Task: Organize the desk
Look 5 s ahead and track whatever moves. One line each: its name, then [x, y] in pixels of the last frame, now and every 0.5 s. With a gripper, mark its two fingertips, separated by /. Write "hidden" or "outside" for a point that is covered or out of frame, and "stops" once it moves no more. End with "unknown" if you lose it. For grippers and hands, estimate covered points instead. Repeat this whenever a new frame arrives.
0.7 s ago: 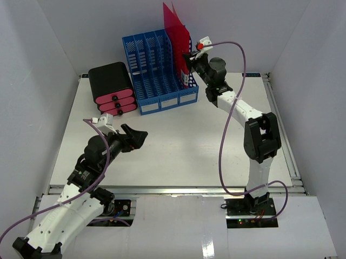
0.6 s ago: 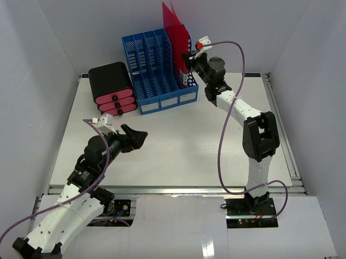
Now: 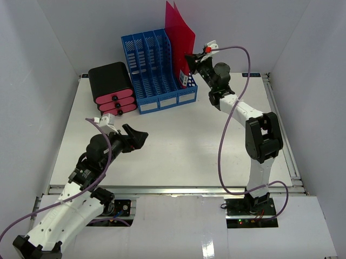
red folder: [180, 45] [181, 46] [183, 46] [187, 47] [192, 40] [196, 35] [203, 28] [211, 16] [208, 24] [196, 32] [185, 39]
robot's right gripper: [185, 56]/[187, 55] [187, 57]/[189, 56] [190, 58]/[191, 57] [195, 58]/[197, 57] [202, 51]/[203, 50] [214, 43]/[216, 42] [217, 33]/[218, 32] [229, 20]/[230, 19] [225, 27]/[226, 27] [207, 35]/[208, 34] [192, 43]/[194, 42]

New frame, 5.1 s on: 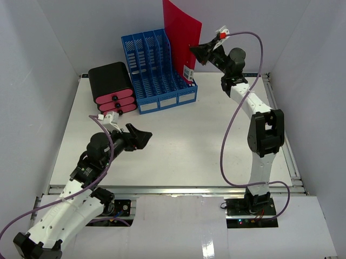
red folder: [182, 41] [181, 44] [180, 46] [180, 46] [178, 48] [175, 51] [177, 55] [180, 59] stops
robot's left gripper: [138, 134]/[151, 133] [139, 135]/[152, 134] [139, 135]/[153, 134] [139, 135]/[153, 134] [139, 135]/[153, 134] [139, 135]/[152, 134] [139, 135]/[152, 134] [140, 133]/[154, 134] [140, 125]/[154, 129] [136, 127]/[150, 133] [137, 133]/[150, 138]
robot's right gripper: [191, 47]/[192, 46] [188, 55]/[189, 54] [186, 55]/[187, 54] [185, 55]/[186, 54] [186, 54]/[187, 53] [177, 59]/[178, 58] [179, 75]/[180, 73] [180, 82]/[191, 69] [214, 103]/[229, 90] [222, 127]/[238, 117] [228, 125]/[246, 118]

